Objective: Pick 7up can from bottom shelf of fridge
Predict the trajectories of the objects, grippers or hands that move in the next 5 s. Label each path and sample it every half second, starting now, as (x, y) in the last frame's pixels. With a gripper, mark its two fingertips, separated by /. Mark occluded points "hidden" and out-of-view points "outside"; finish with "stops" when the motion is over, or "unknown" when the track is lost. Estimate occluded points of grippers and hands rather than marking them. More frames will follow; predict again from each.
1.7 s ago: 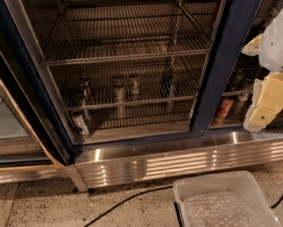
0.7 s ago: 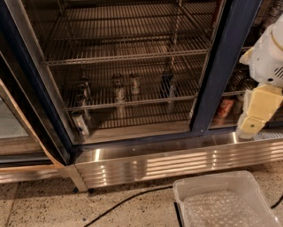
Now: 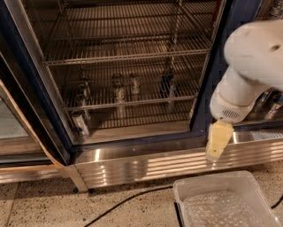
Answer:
robot gripper with yellow fingers: (211, 160)/(218, 93) (205, 173)/(211, 110) (201, 177)/(207, 117) (195, 177)/(203, 120) (184, 177)/(189, 129) (180, 178)/(181, 133) (172, 174)/(173, 133) (161, 166)/(166, 129) (149, 157)/(160, 121) (146, 156)/(158, 121) (140, 150)/(155, 117)

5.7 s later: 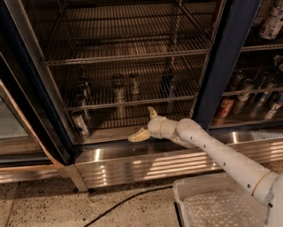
robot gripper with yellow fingers: (129, 139)/(149, 107) (127, 138)/(147, 107) (120, 136)/(142, 106) (116, 128)/(141, 100) (114, 121)/(140, 96) (113, 117)/(139, 92) (111, 114)/(137, 90) (109, 112)/(135, 89) (108, 110)/(134, 87) (106, 108)/(133, 86) (106, 108)/(133, 86)

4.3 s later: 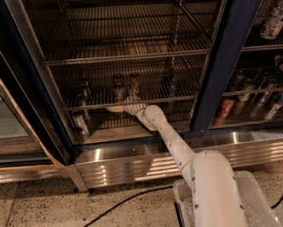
robot gripper with yellow fingers: (107, 108)/(134, 86) (106, 108)/(133, 86) (106, 106)/(134, 85) (107, 104)/(135, 84) (106, 103)/(134, 83) (105, 102)/(133, 82) (105, 102)/(131, 82) (106, 100)/(127, 83) (111, 94)/(122, 87) stops

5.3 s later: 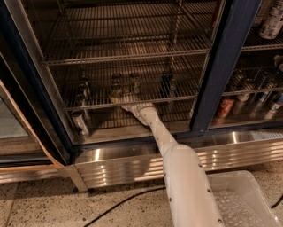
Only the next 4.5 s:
7up can: (117, 93) (117, 93) (119, 94) (120, 98) (122, 102) (124, 107) (125, 114) (129, 121) (136, 128) (141, 133)
robot gripper with yellow fingers: (110, 94)/(120, 87) (109, 94)/(120, 87) (111, 95)/(122, 88) (113, 99)/(125, 92) (115, 104)/(127, 97) (115, 109)/(129, 102) (116, 115)/(130, 106) (120, 123)/(133, 113) (126, 131)/(138, 119) (130, 137)/(142, 123)

